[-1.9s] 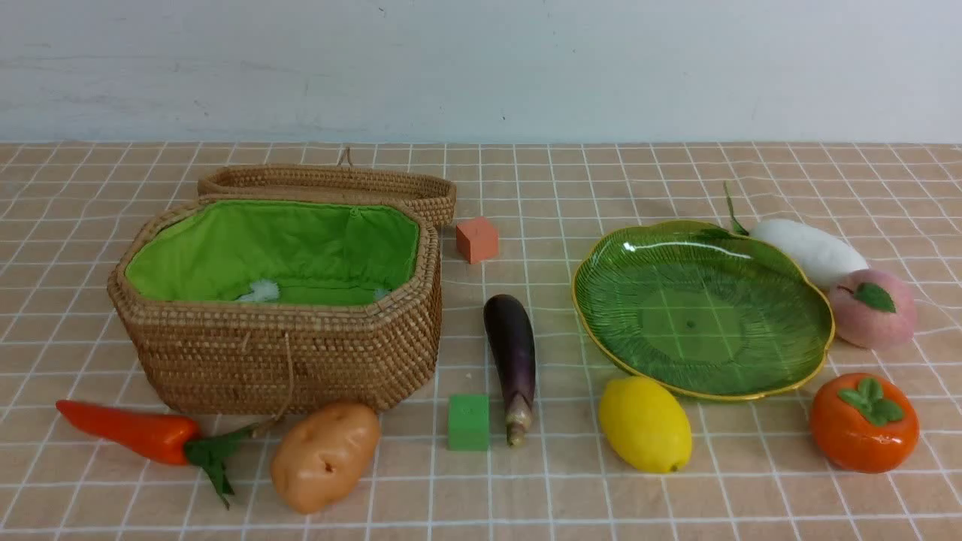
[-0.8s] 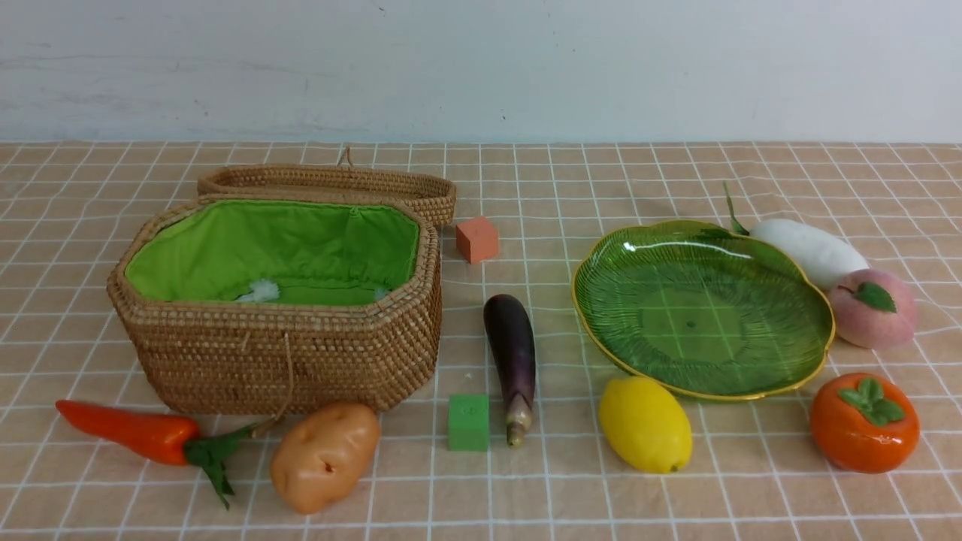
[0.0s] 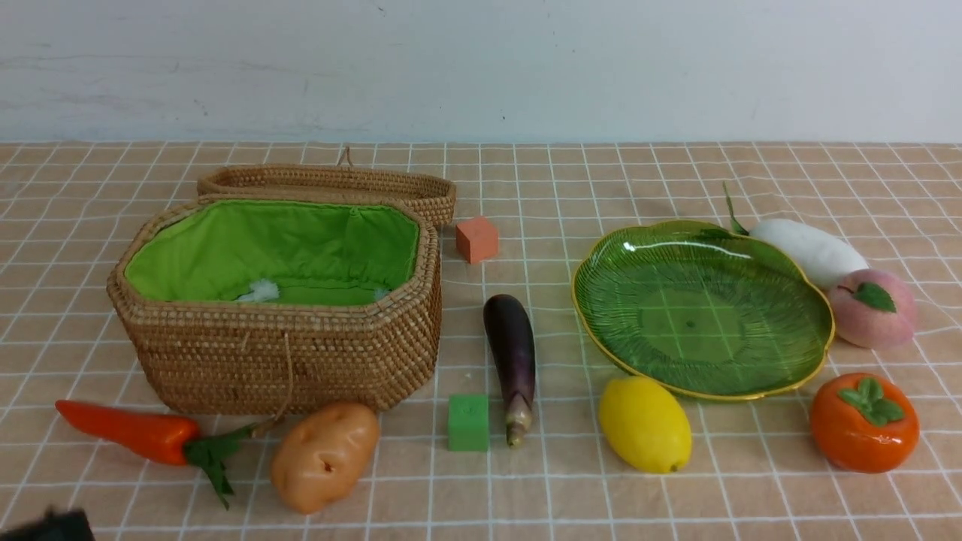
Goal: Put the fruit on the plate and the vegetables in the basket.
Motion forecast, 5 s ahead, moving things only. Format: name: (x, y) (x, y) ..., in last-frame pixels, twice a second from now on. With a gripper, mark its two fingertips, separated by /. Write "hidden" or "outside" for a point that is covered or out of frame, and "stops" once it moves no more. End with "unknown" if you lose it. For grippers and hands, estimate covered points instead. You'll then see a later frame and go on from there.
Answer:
orange carrot with green leaves: (153, 439) (153, 439) (153, 439) (153, 439) (153, 439) (153, 439) (154, 439) (157, 440) (161, 440) (159, 446) (232, 301)
robot's left gripper: (58, 508)/(58, 508) outside (75, 420)/(75, 420) (70, 426)/(70, 426) (48, 389)/(56, 408) (80, 408)/(72, 469) (91, 402)/(84, 453) (76, 441)/(63, 480) (66, 455)/(59, 483) (53, 450)/(43, 478) (35, 359)/(37, 392)

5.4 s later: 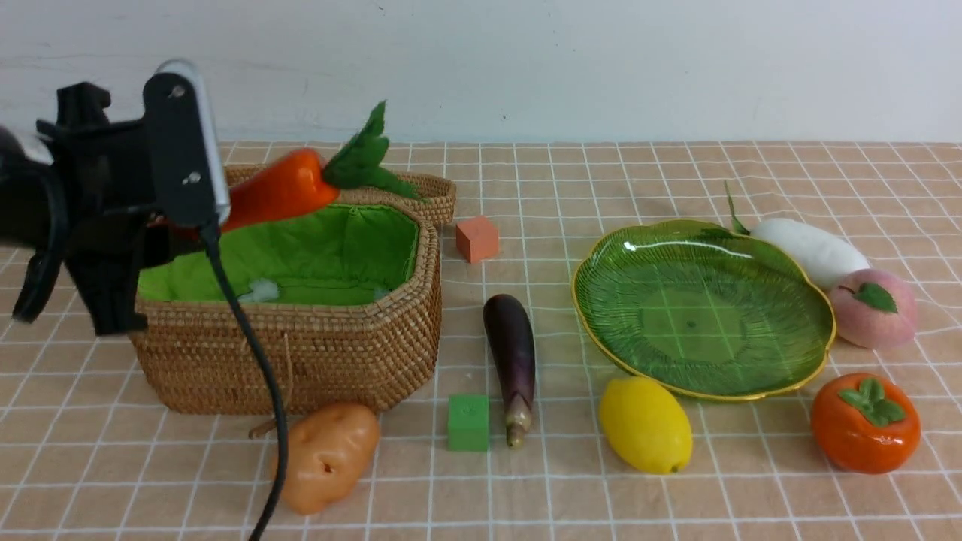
brown potato: (325, 455) (325, 455) (325, 455) (325, 455) (325, 455) hidden hidden (314, 505) (280, 262) (256, 229) hidden
robot's left gripper: (185, 218)/(191, 250) (206, 207)/(212, 240) (206, 200)/(245, 231) (296, 494)/(309, 503) (321, 397)/(381, 443) (318, 415)/(365, 457) (318, 418)/(363, 457) (317, 441)/(368, 476) (271, 259)/(322, 319) (258, 182)/(293, 236) (219, 220)/(283, 272)

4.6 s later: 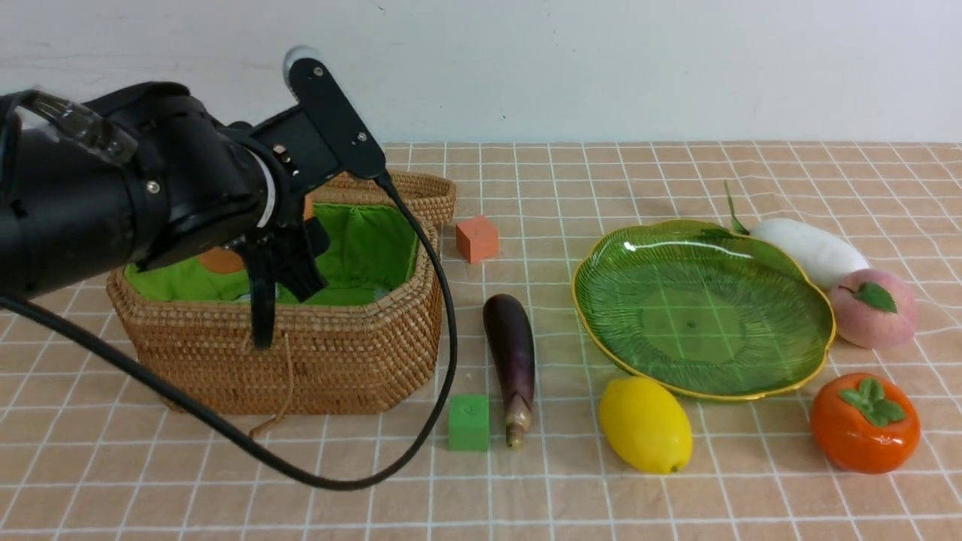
brown potato: (253, 236) hidden hidden (268, 286) stops
purple eggplant: (513, 364) (513, 364) (513, 364) (513, 364) (513, 366) (508, 368) (502, 367) (511, 368) (514, 365) (521, 325) (534, 228)
robot's left gripper: (257, 181)/(295, 236) (259, 259)/(313, 299) (538, 397)/(563, 410) (514, 363)/(563, 384) (516, 364)/(545, 378) (511, 340)/(564, 360) (484, 363)/(534, 386) (499, 356)/(551, 377) (488, 360)/(540, 378) (494, 376)/(534, 391) (528, 271)/(566, 294)

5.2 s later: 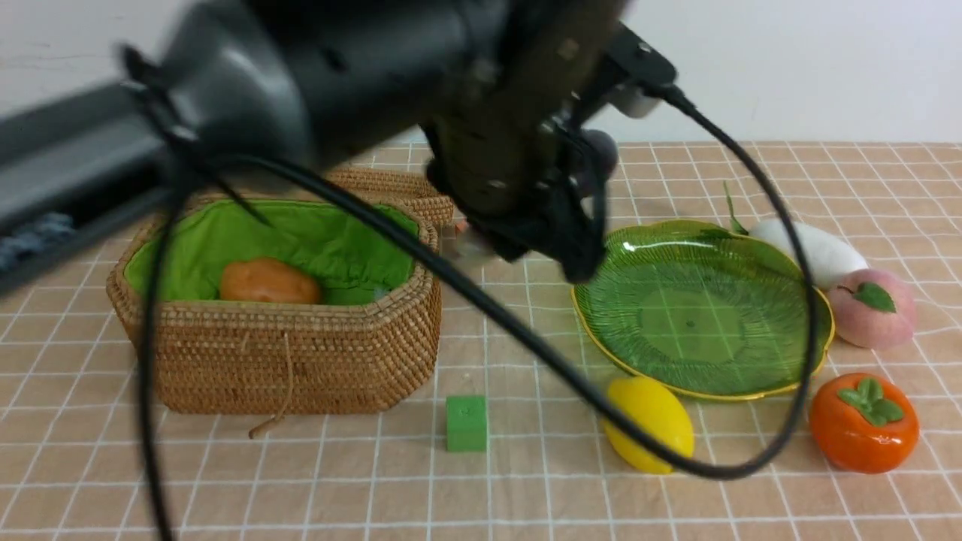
purple eggplant: (538, 195) (409, 214) (361, 258) (320, 296) stops
yellow lemon: (648, 424) (648, 424) (648, 424) (648, 424) (648, 424) (648, 425) (649, 429) (642, 448) (668, 403) (697, 354) (719, 313)
robot's left gripper: (452, 198)/(484, 234) (249, 212)/(265, 249) (220, 218)/(272, 282) (291, 199)/(291, 199) (195, 446)/(195, 446) (142, 486)/(142, 486) (144, 490)/(144, 490) (149, 497)/(149, 497) (150, 494)/(150, 494) (147, 471)/(147, 471) (165, 465)/(165, 465)
robot's right gripper: outside outside outside outside (886, 400)/(905, 395) (682, 424)/(701, 417) (605, 422)/(673, 389) (594, 443)/(657, 413) (586, 494)/(650, 461) (630, 398)/(695, 373) (669, 308)/(737, 311)

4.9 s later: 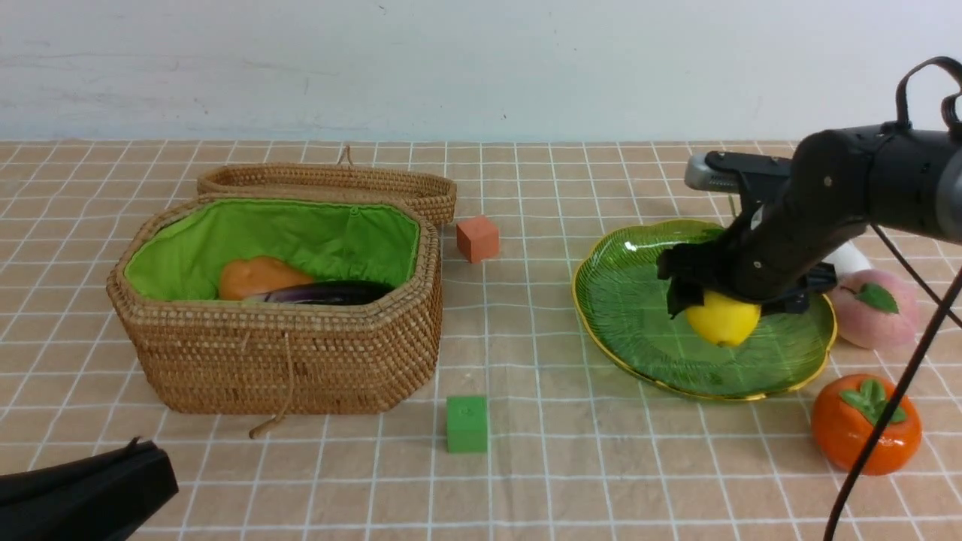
yellow lemon: (721, 311) (705, 324) (706, 342) (706, 345) (705, 343) (706, 343) (669, 343) (666, 328) (669, 325) (672, 328) (682, 329)
orange persimmon: (864, 422) (864, 422) (864, 422) (858, 437) (850, 454) (820, 332) (786, 317) stops
pink peach: (872, 310) (872, 310) (872, 310) (872, 310) (872, 310) (872, 310) (872, 310) (872, 310) (872, 310) (872, 310) (917, 264)
robot's left gripper: (164, 464)/(164, 465) (165, 466)/(165, 467) (168, 478)/(168, 478) (168, 480)/(168, 480) (168, 480)/(168, 480) (163, 453)/(163, 454) (159, 441)/(160, 441) (159, 441)/(160, 442) (171, 442)/(172, 443) stops
robot's right gripper: (672, 305)/(735, 309) (750, 268)/(821, 266) (897, 386)/outside (835, 404)/(898, 424) (811, 428)/(861, 438) (809, 307)/(863, 322) (740, 283)/(804, 290) (886, 267)/(960, 266) (847, 287)/(912, 301) (848, 294)/(907, 306) (892, 246)/(959, 256)

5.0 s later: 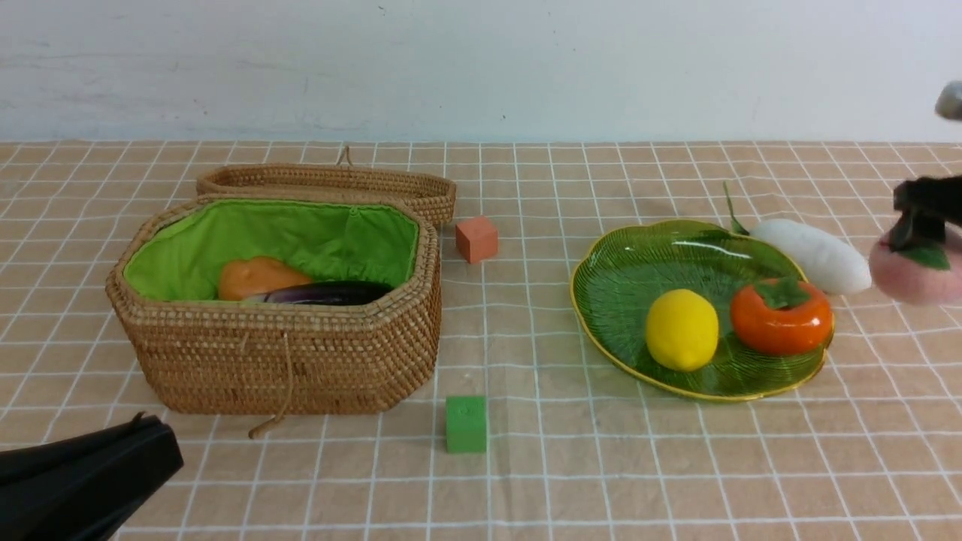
yellow lemon: (682, 329) (693, 332) (719, 353) stops
pink peach: (917, 264) (673, 255) (654, 269) stops
white radish with green leaves: (804, 252) (804, 252) (804, 252) (804, 252) (806, 249) (809, 245) (761, 166) (514, 110) (267, 195) (280, 207) (283, 209)
robot's left gripper: (170, 440)/(171, 441) (168, 434)/(170, 436) (168, 434)/(170, 436) (168, 434)/(171, 437) (166, 433)/(171, 437) (165, 432)/(170, 436) (165, 432)/(170, 437) (153, 431)/(158, 436) (153, 443)/(159, 448) (132, 439)/(132, 439) (19, 371)/(19, 371)
robot's right gripper: (892, 246)/(959, 256) (655, 238)/(705, 233) (720, 206)/(776, 192) (834, 249)/(879, 227) (811, 264)/(851, 238) (801, 289)/(837, 264) (846, 227)/(888, 211) (442, 140)/(477, 118) (294, 262)/(329, 224) (306, 264)/(339, 224) (307, 266)/(342, 222)

